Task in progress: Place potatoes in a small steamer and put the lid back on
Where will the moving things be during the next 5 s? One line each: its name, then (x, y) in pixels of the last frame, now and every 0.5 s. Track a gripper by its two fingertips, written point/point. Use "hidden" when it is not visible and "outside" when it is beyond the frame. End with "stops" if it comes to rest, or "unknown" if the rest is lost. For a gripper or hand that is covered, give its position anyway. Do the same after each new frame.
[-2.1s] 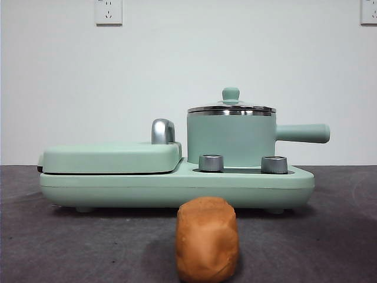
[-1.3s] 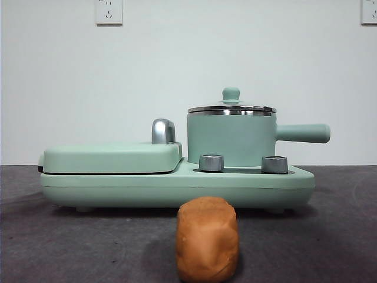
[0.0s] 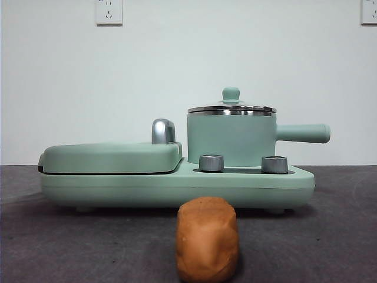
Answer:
glass lid with green knob: (232, 104) (232, 104) (232, 104) (232, 104) (232, 104) (232, 104) (232, 102) (202, 85) (156, 60) (128, 58) (119, 60)
left gripper: outside outside (160, 28)/(194, 2) (199, 71)/(239, 56) (212, 92)/(252, 83) (218, 98)/(253, 93) (223, 96)/(242, 94) (195, 76)/(210, 74) (148, 48)/(164, 47) (122, 46)/(138, 46) (112, 47)/(128, 48)
right gripper: outside outside outside outside outside outside outside outside (233, 86)/(300, 113) (183, 171)/(261, 180) (174, 234)/(250, 228)

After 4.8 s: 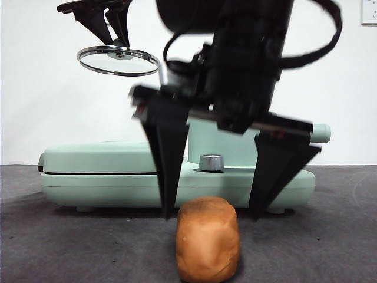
glass lid with green knob: (118, 60) (119, 60) (118, 60) (116, 60) (116, 60) (116, 60) (118, 59) (126, 58) (140, 56) (173, 52) (204, 61)
orange-brown potato: (207, 240) (214, 239) (208, 165) (222, 65) (229, 77) (236, 101) (239, 110) (241, 112) hidden hidden hidden
left gripper: (112, 47)/(128, 48) (112, 47)/(128, 48) (111, 47)/(127, 48) (110, 47)/(126, 48) (110, 47)/(126, 48) (110, 47)/(126, 47) (112, 46)/(128, 47) (119, 45)/(136, 46) (133, 43)/(150, 43) (164, 36)/(182, 35) (194, 46)/(213, 45)
right gripper: (167, 219)/(254, 220) (183, 251)/(245, 236) (178, 175)/(235, 161) (202, 73)/(240, 69) (213, 82)/(242, 80) (221, 105)/(248, 104) (225, 114)/(252, 114) (225, 115)/(255, 115) (219, 92)/(258, 99) (253, 0)/(299, 5) outside

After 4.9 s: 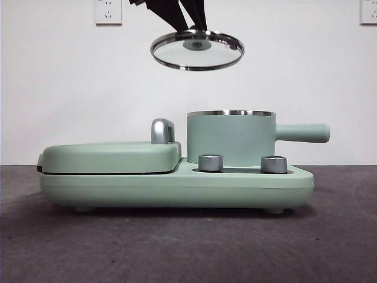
glass lid with green knob: (197, 50) (221, 89) (232, 89) (232, 96) (232, 102) stops
left gripper: (187, 33)/(206, 32) (212, 78)/(229, 77) (222, 79)/(239, 77) (223, 88)/(239, 87) (223, 97)/(239, 96) (224, 99)/(240, 97) (224, 100)/(239, 98) (215, 103)/(245, 95) outside outside outside

